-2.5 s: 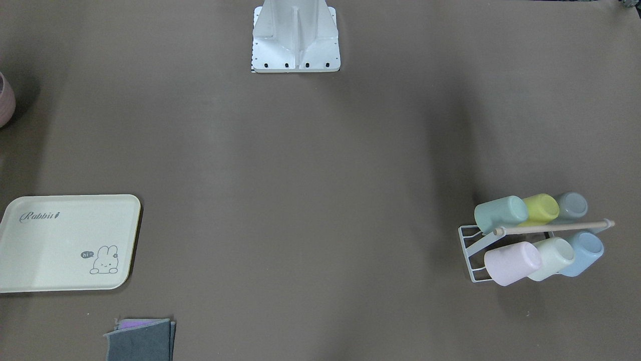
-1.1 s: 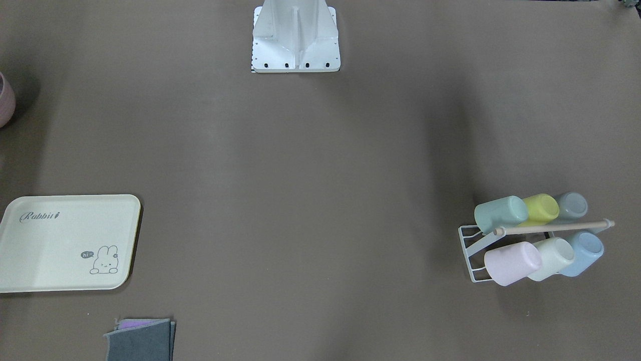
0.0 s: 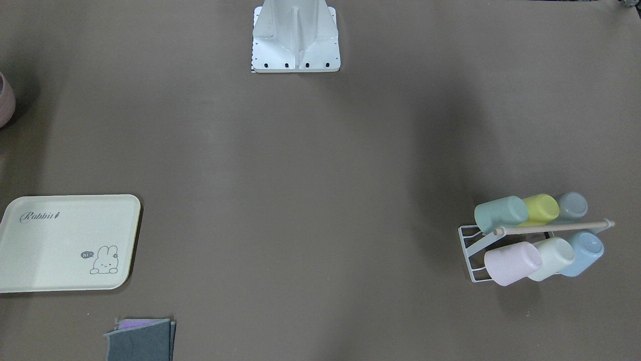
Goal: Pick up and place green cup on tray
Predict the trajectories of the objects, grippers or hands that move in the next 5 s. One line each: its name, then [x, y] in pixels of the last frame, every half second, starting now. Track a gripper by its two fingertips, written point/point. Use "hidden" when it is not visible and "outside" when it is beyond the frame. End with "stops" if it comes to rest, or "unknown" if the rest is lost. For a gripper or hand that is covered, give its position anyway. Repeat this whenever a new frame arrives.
robot's left gripper: outside outside [640, 142]/[593, 132] [569, 148]/[525, 131] [531, 155]/[491, 135] [501, 166]/[476, 146] [480, 174]/[477, 154] [447, 167]/[462, 152] [461, 170]/[480, 152] [472, 174]/[491, 157] [474, 184]/[491, 168]
robot's right gripper: outside outside outside outside outside [11, 217]/outside [19, 222]/outside [21, 224]/outside [18, 222]/outside [14, 223]/outside [11, 224]/outside

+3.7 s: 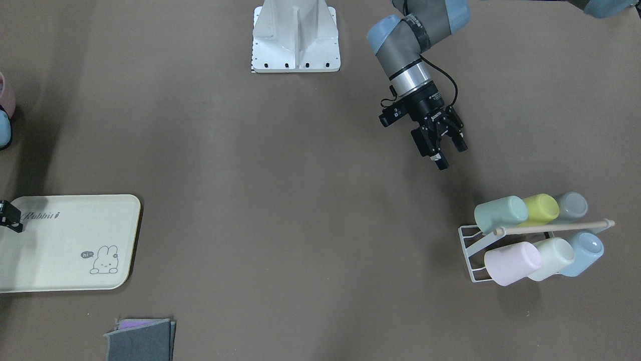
white rabbit tray: [66, 243] [67, 241] [68, 240] [69, 239] [69, 239] [69, 239] [69, 237] [71, 231] [73, 236] [75, 241] [82, 248]
robot's left gripper: [446, 168]/[464, 152] [472, 171]/[491, 154] [470, 179]/[489, 164] [483, 189]/[499, 173] [488, 202]/[503, 186] [477, 209]/[494, 193] [486, 220]/[502, 204] [487, 225]/[502, 209] [488, 230]/[503, 215] stops
robot's right gripper: [19, 223]/outside [16, 223]/outside [11, 224]/outside [9, 225]/[0, 227] [8, 226]/outside [6, 223]/outside [6, 225]/outside [4, 227]/[0, 227] [5, 228]/[0, 229] [3, 232]/[1, 232] outside

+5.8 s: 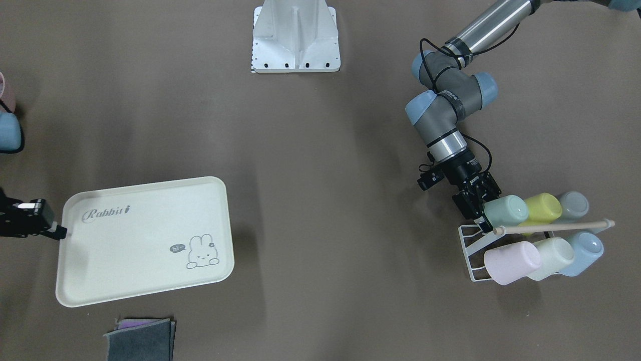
green cup: [503, 213] [504, 211] [505, 209] [510, 206] [518, 204] [527, 195] [523, 185] [500, 178] [457, 178] [409, 177] [370, 172]
white rabbit tray: [145, 241] [205, 226] [265, 212] [297, 203] [301, 200] stops
robot's left gripper: [490, 231]/[503, 218] [489, 228]/[504, 215] [489, 227]/[504, 214] [493, 222]/[509, 209] [500, 220]/[517, 207] [511, 214]/[531, 200] [506, 196]/[525, 186] [482, 190]/[491, 185] [442, 184]/[437, 181] [401, 186]/[387, 178] [371, 194]/[352, 182]
robot's right gripper: [64, 229]/[63, 230] [166, 203]/[165, 203] [218, 193]/[217, 193] [235, 189]/[233, 189] [241, 185]/[240, 185] [248, 182]/[235, 185] [229, 186]/[199, 194] [169, 184]/[134, 196] [67, 157]/[16, 172] outside outside

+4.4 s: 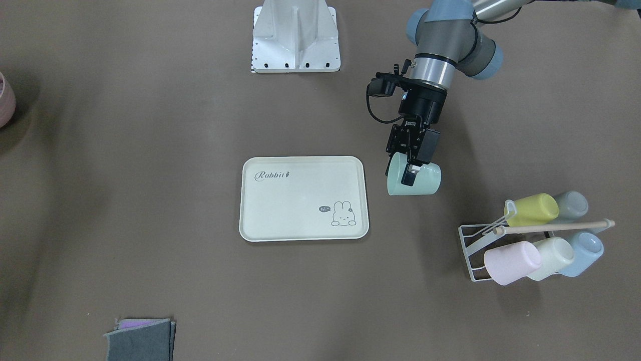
green cup: [414, 178] [374, 173] [335, 168] [318, 171] [308, 176] [304, 180] [299, 185] stops
robot's left gripper: [404, 184]/[390, 177] [376, 195]/[357, 183] [336, 183]/[315, 167] [319, 183]/[297, 165] [317, 190]/[293, 172] [322, 197]/[297, 181] [310, 199]/[285, 183] [305, 198]/[279, 182] stops

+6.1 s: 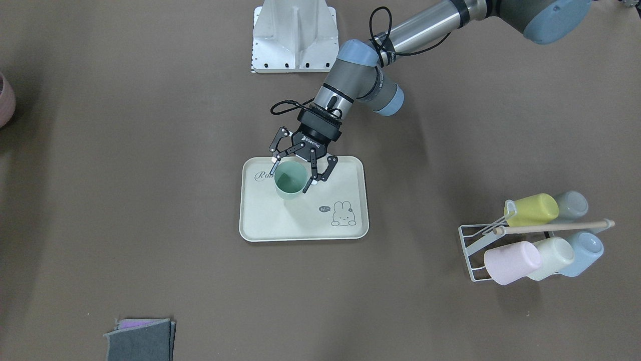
robot's left gripper: [302, 190]/[273, 174] [310, 193]/[280, 177] [314, 194]/[284, 177] [312, 183]/[279, 164] [354, 164]/[316, 144] [474, 176]/[431, 161] [625, 159]/[581, 148] outside outside outside outside

